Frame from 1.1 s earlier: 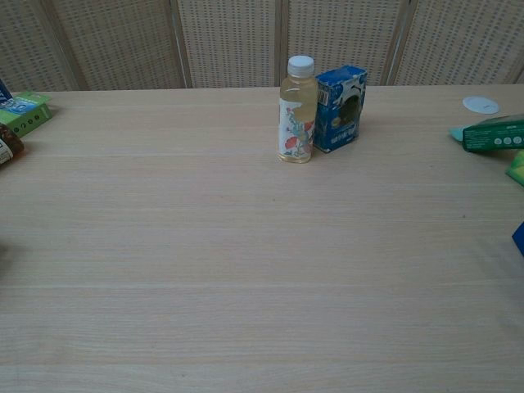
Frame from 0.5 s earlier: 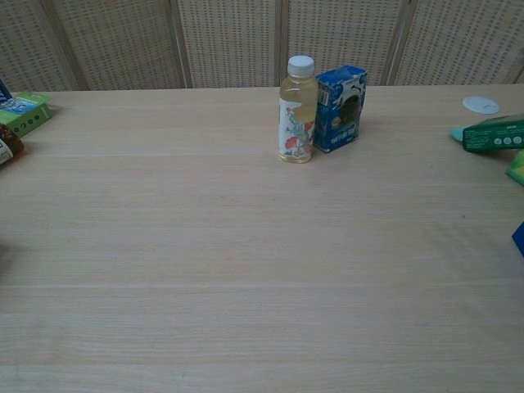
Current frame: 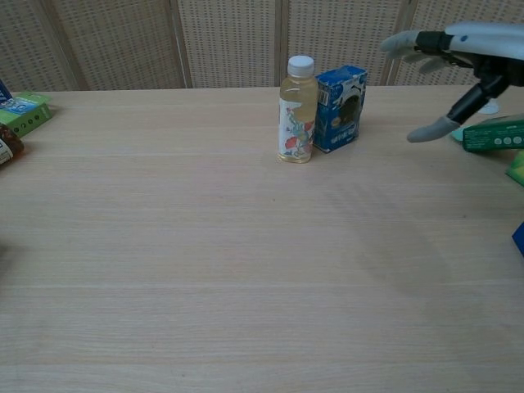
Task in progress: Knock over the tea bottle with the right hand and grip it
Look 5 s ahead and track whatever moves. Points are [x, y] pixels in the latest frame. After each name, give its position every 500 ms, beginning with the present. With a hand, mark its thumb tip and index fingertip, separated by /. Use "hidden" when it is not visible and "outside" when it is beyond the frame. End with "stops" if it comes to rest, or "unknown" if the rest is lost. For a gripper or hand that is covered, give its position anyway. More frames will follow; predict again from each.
tea bottle with floral label: [297, 111] [297, 111] [297, 111] [297, 111] [298, 112] [303, 131] [310, 184] stops
right robot hand: [409, 138]/[382, 47] [336, 117]/[315, 39] [301, 129]/[278, 51] [345, 132]/[309, 49] [318, 116]/[299, 45] [342, 148]/[314, 71] [406, 186]/[366, 102] [383, 177]/[370, 98] [342, 195]/[343, 121] [321, 210]/[302, 128] [290, 219]/[274, 138]

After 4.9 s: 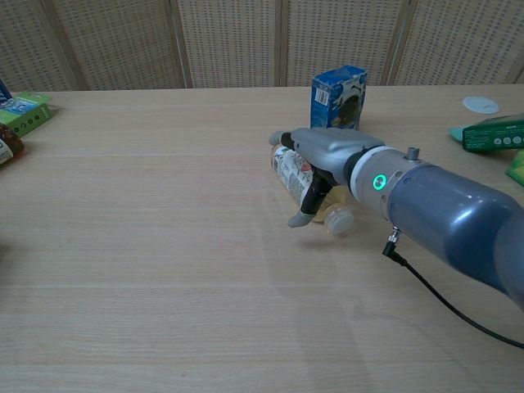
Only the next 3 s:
tea bottle with floral label: [310, 184] [310, 184] [312, 184] [314, 181] [316, 174] [308, 167] [291, 109]
right robot hand: [289, 223]/[270, 141] [294, 203]/[289, 129] [301, 205]/[301, 134] [309, 210]/[312, 142] [320, 205]/[323, 151] [310, 196]/[318, 146] [293, 145]/[305, 84]

